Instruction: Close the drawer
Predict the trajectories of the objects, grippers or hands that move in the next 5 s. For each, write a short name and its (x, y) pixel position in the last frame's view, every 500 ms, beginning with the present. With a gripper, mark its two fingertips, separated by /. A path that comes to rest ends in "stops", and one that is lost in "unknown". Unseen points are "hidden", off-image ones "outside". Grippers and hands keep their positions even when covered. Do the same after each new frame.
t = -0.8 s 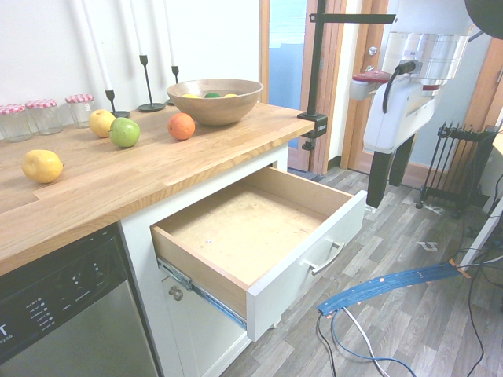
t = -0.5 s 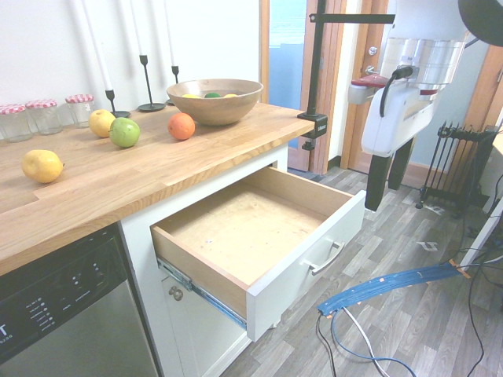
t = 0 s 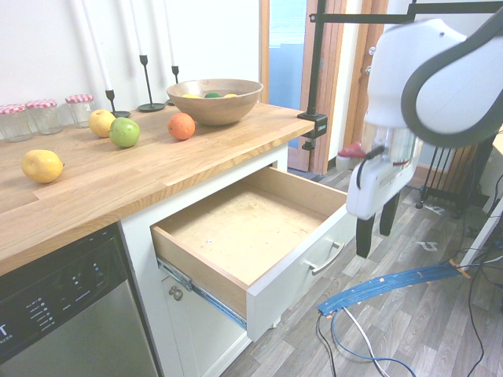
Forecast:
white wooden drawer: (260, 240) (260, 240) (260, 240) (260, 240) (260, 240) (260, 240) (250, 235) (233, 225) (218, 216) (207, 210) (202, 207)
gripper: (383, 230)/(364, 249) (367, 263)/(353, 283) (355, 268)/(341, 287) (352, 267)/(340, 284) (347, 269)/(340, 277) (343, 271)/(342, 272) (323, 256)/(323, 256) (292, 242)/(292, 242) (268, 227)/(268, 227) (252, 220)/(252, 220) (246, 220)/(246, 220)

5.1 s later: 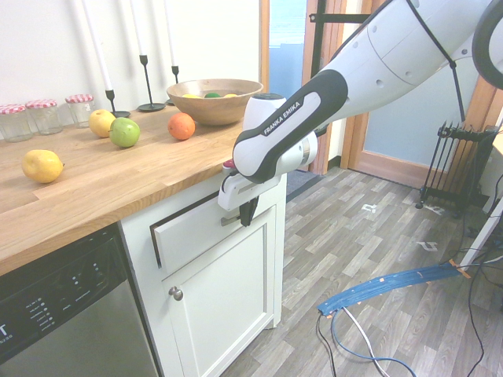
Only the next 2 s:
gripper: (246, 220)/(246, 220) (255, 225)/(255, 225) (282, 228)/(282, 228) (327, 220)/(327, 220) (355, 228)/(355, 228)

